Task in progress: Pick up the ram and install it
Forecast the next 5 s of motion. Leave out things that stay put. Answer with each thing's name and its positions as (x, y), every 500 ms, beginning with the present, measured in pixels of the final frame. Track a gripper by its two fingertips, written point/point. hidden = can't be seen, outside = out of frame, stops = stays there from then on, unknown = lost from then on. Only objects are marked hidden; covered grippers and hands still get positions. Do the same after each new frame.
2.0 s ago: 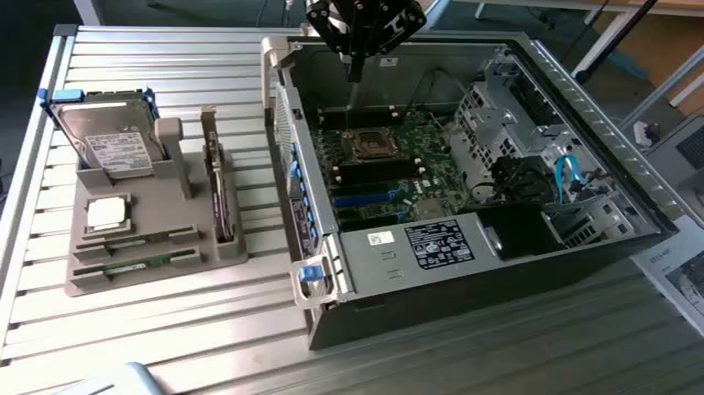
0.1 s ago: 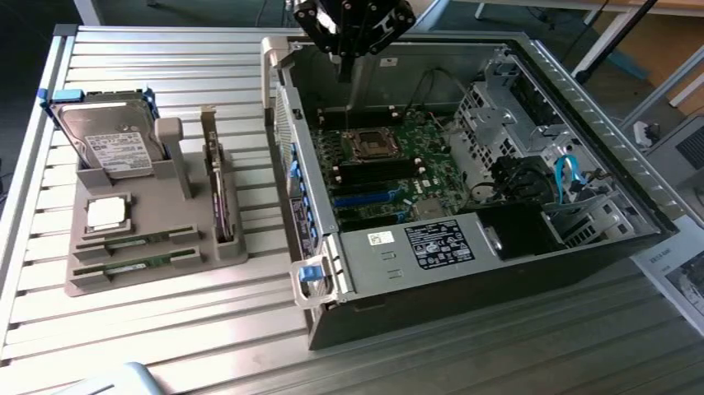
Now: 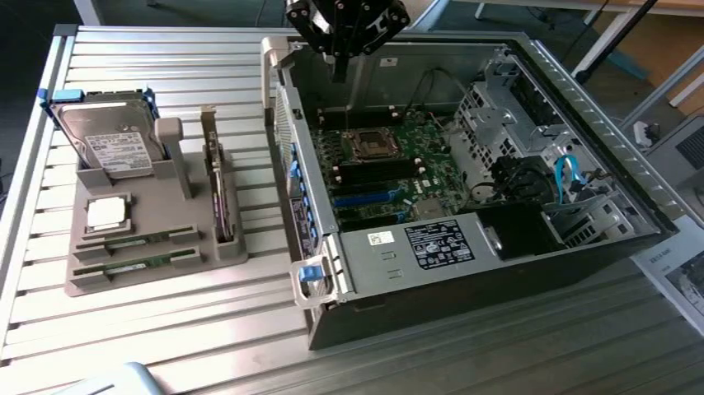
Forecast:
black two-finger robot gripper: (336, 81)/(342, 81) (317, 82)/(324, 82) (303, 83)/(310, 83) (289, 84)/(296, 84) (271, 84)/(277, 84) (252, 85)/(259, 85) (233, 86)/(240, 86) (214, 87)/(221, 87) (195, 87)/(202, 87) (172, 88)/(180, 88) (147, 89)/(156, 89)

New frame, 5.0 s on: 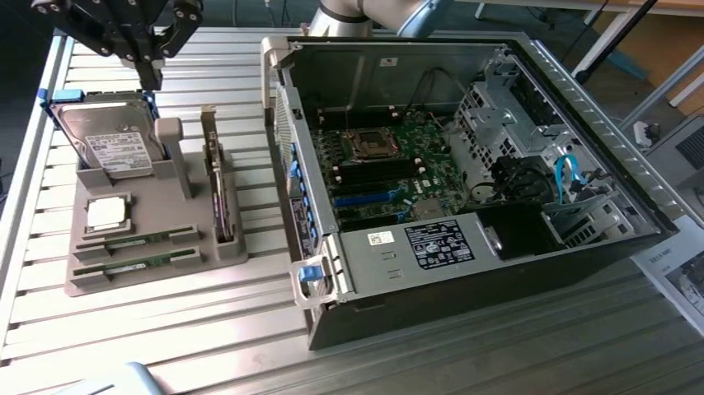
black two-finger robot gripper: (147, 89)/(156, 89) (137, 89)/(146, 89) (126, 90)/(135, 90) (115, 91)/(124, 91) (109, 91)/(117, 91) (108, 92)/(117, 92) (107, 93)/(116, 93) (103, 97)/(112, 97) (97, 104)/(105, 104) (90, 114)/(99, 114) (85, 123)/(94, 123)

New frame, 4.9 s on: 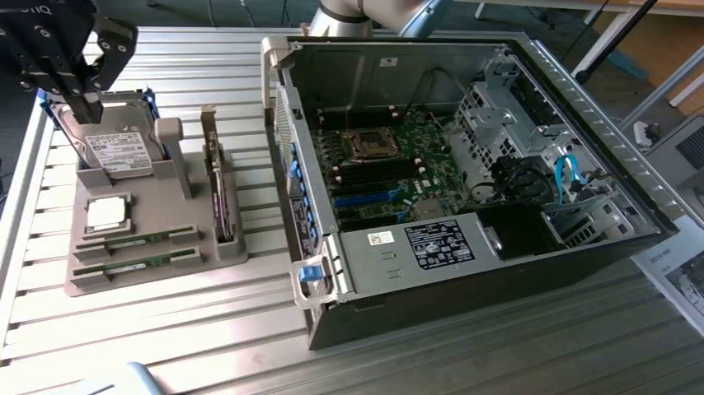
black two-finger robot gripper: (86, 122)/(95, 122) (83, 127)/(91, 127) (81, 129)/(90, 129) (81, 129)/(90, 129) (82, 132)/(91, 132) stops

